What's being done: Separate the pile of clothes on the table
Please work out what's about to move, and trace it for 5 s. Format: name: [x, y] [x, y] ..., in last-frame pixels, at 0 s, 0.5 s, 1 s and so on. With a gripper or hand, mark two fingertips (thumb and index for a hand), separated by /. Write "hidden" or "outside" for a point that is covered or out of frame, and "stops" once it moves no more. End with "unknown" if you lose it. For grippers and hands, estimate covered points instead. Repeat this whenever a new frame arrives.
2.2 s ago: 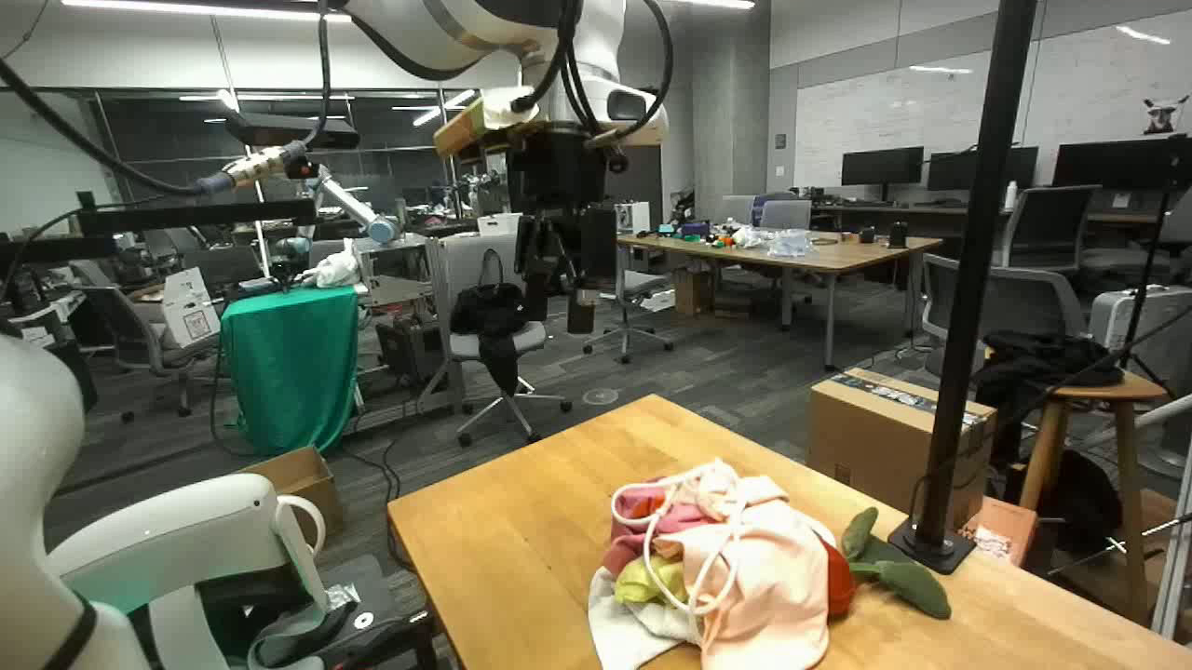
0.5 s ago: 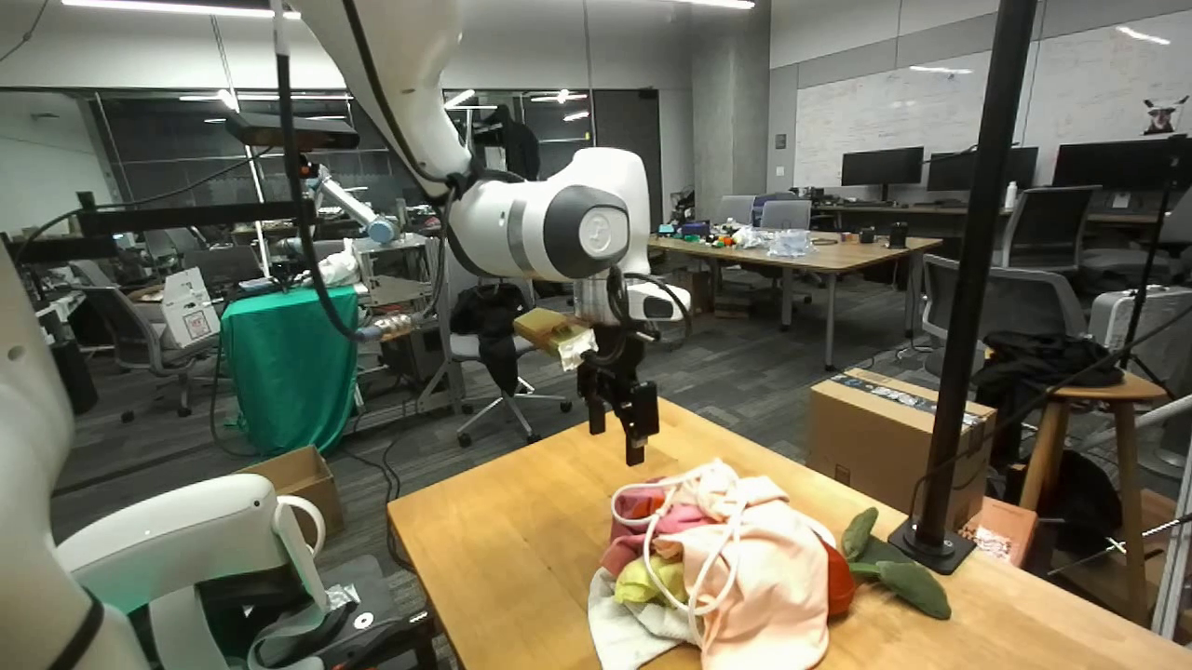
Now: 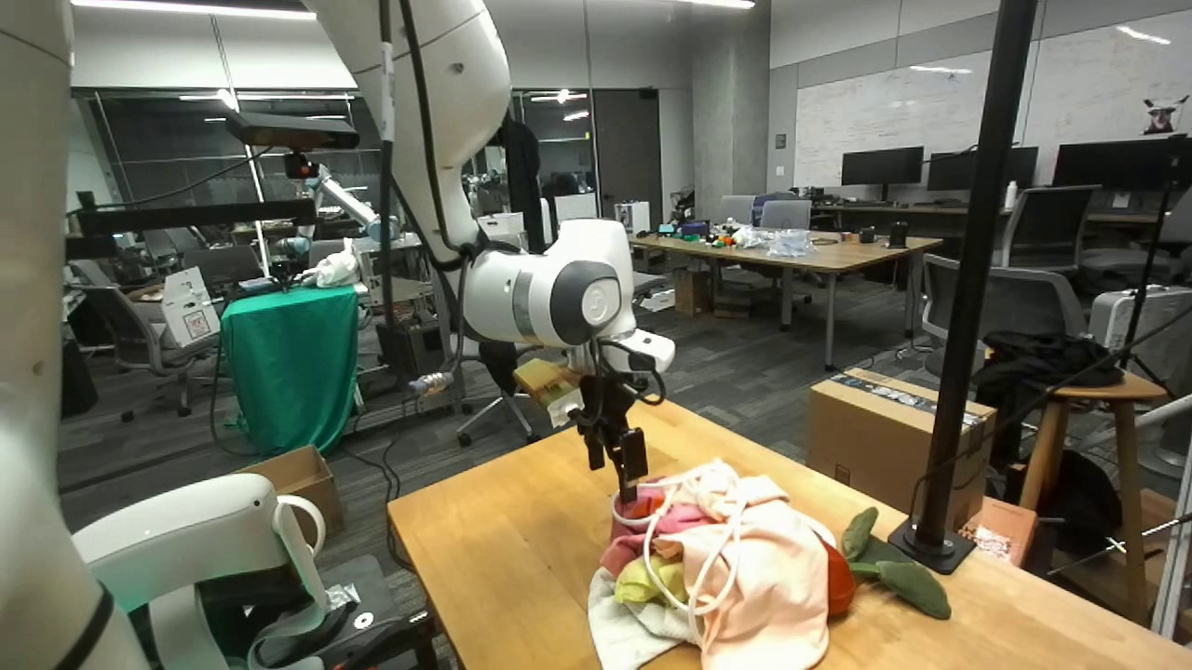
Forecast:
pink cloth: [659, 525] [659, 525] [659, 526] [659, 527] [662, 524] [665, 513] [677, 468] [720, 372] [786, 268] [884, 182] [1008, 162]
white rope: [683, 534] [683, 534] [683, 534] [683, 534] [686, 533] [699, 529] [734, 498] [757, 435] [797, 372] [881, 306] [1019, 273]
gripper: [629, 498]/[598, 468] [631, 514]/[599, 487] [651, 522]/[617, 497] [650, 521]/[628, 505] [646, 517]/[635, 509] [661, 498]/[658, 496] [691, 421]/[687, 420] [724, 306]/[720, 306] [771, 203]/[768, 203] [842, 106]/[840, 105] [967, 57]/[965, 56]

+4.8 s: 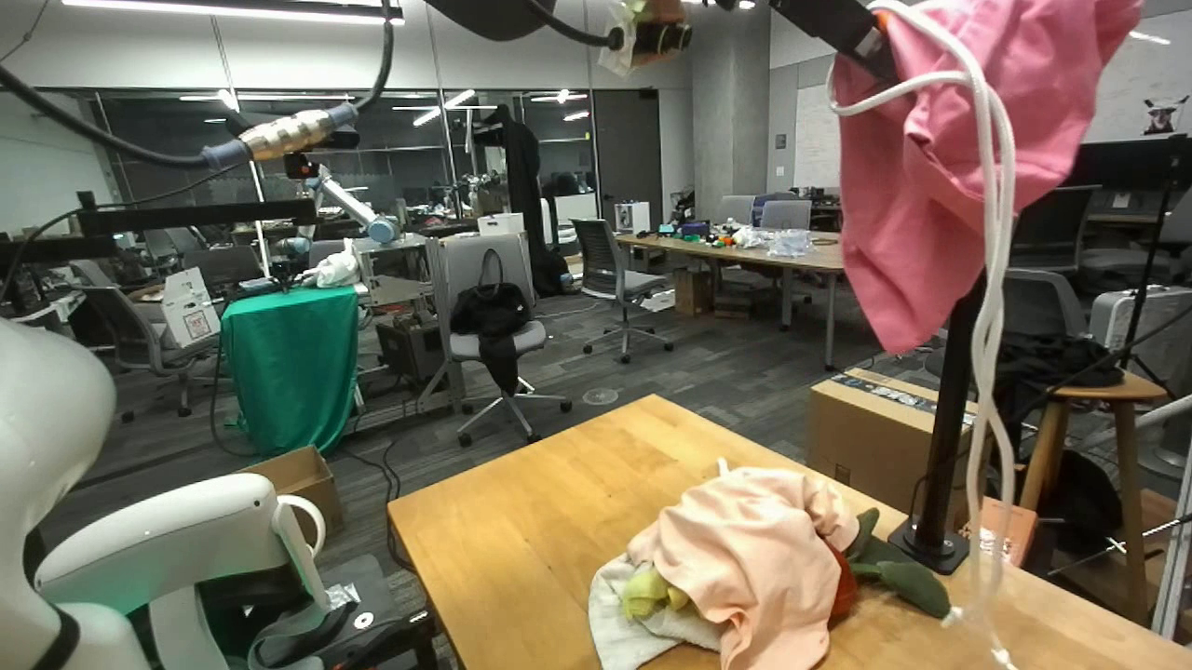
pink cloth: [967, 134] [1070, 204] [1149, 384] [1171, 507] [1174, 491] [1177, 475] [1170, 530] [1155, 638] [1099, 655] hidden hidden
white rope: [970, 270] [1091, 279] [1144, 306] [1150, 381] [1146, 380] [1142, 379] [1132, 465] [1108, 629] [1103, 633] hidden hidden
gripper: [910, 63]/[908, 63] [1051, 78]/[1050, 77] outside outside outside outside outside outside outside outside outside

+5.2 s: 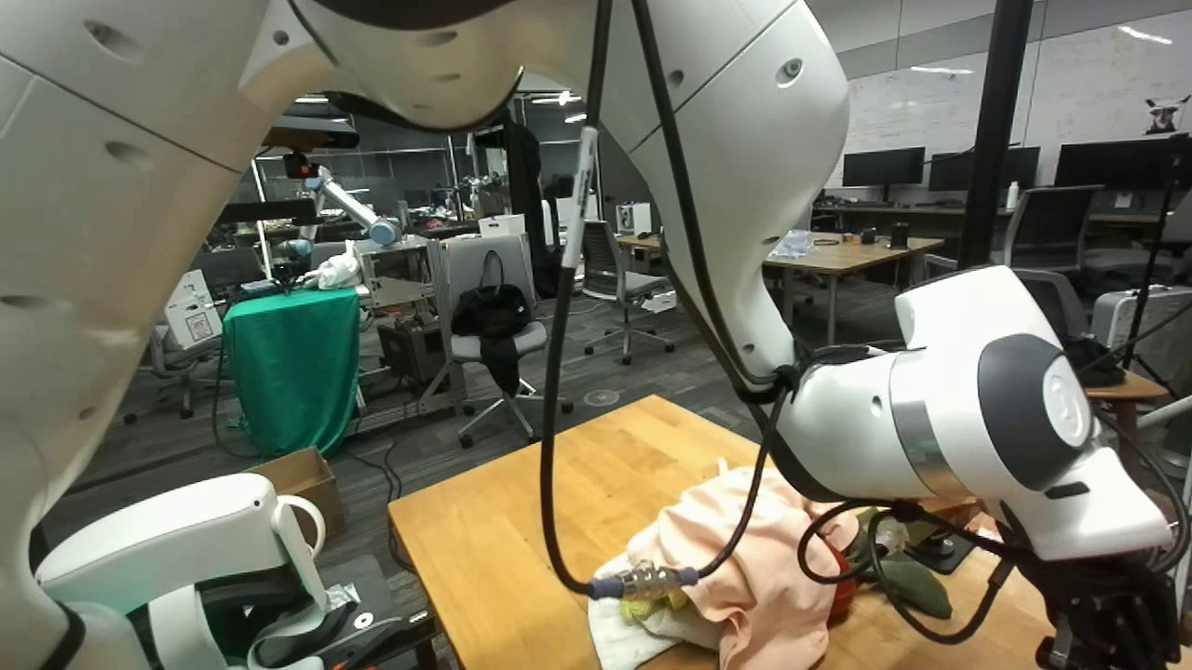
gripper: outside outside outside [1059, 647]/[1099, 569] [1006, 577]/[1020, 499] [914, 648]/[905, 570] outside/[868, 618] [948, 655]/[882, 605] outside outside outside

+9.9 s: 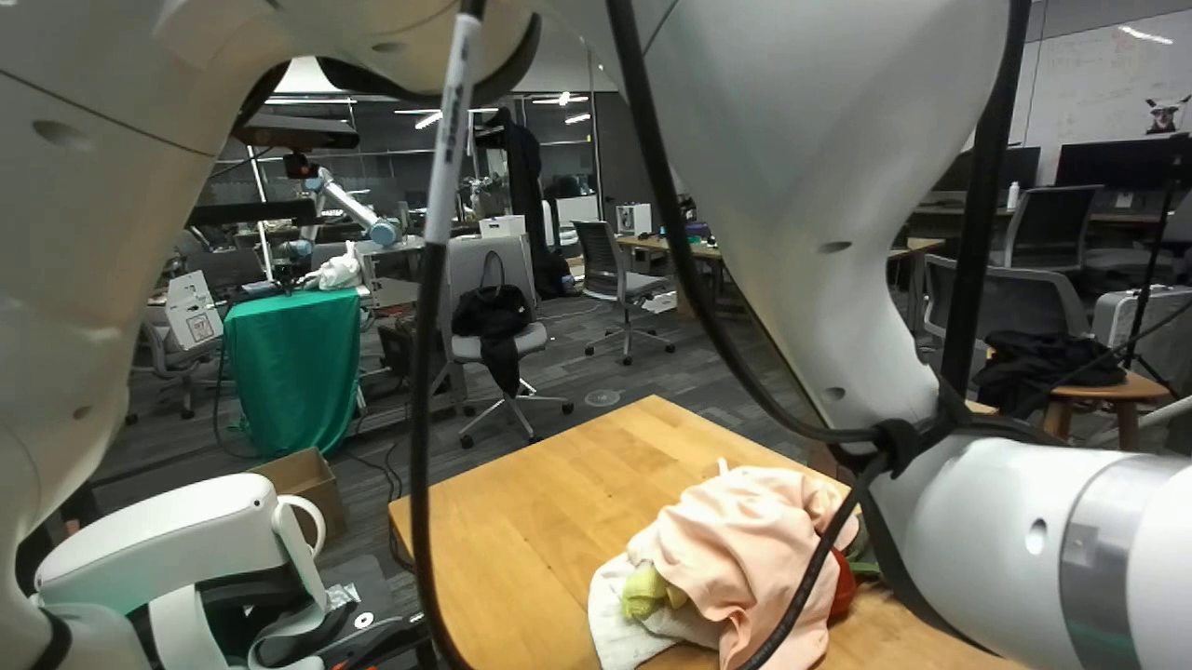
gripper: outside outside outside outside [911, 603]/[863, 557] [804, 503]/[754, 478] [773, 524]/[721, 489] [758, 566]/[703, 520] [749, 581]/[694, 536] [736, 566]/[713, 549] [733, 526]/[729, 522]

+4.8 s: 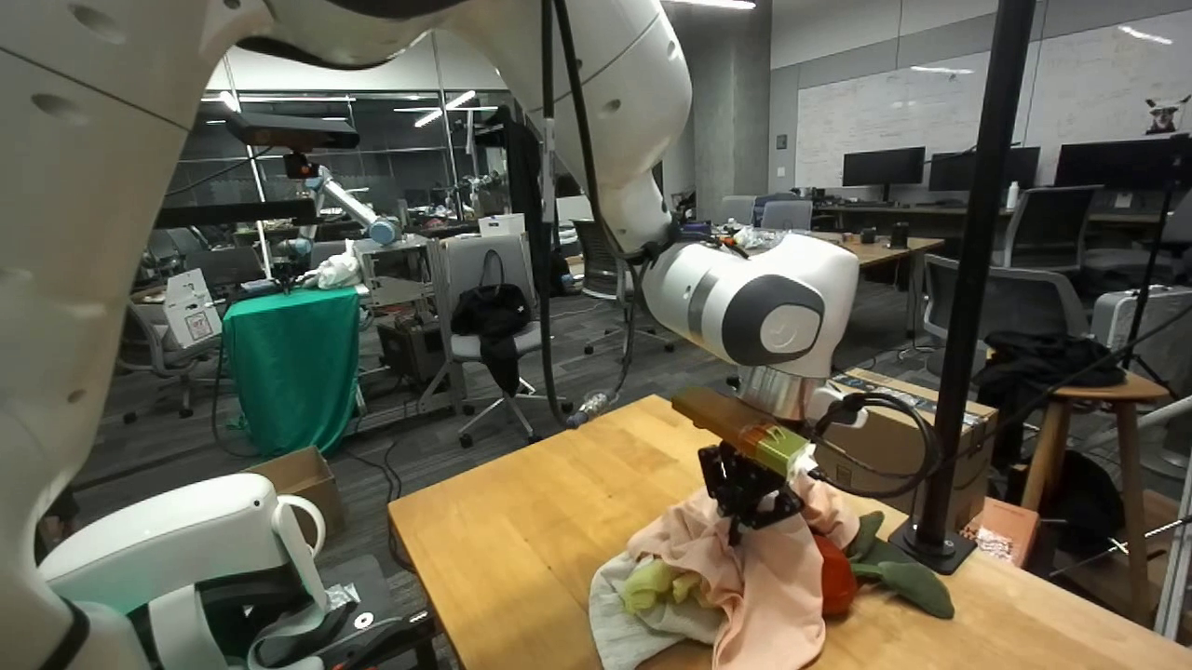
peach cloth: [747, 560] [749, 518] [727, 454] [687, 408] [637, 381] [612, 379] [617, 382] [624, 398] [626, 424] stops
yellow cloth: [689, 577] [705, 568] [715, 568] stops
human hand: outside outside [86, 515]/[76, 529] [92, 460]/[90, 470] [147, 251]/[167, 256] [186, 261]/[209, 266] outside outside outside outside outside
gripper: [732, 546]/[727, 542] [726, 475]/[721, 473] [695, 386]/[690, 386] [663, 340]/[658, 340] [612, 319]/[608, 319] [600, 326]/[597, 326] [608, 335]/[605, 334] [615, 337]/[610, 337] [632, 344]/[607, 340] [673, 349]/[636, 345] [734, 380]/[690, 372]

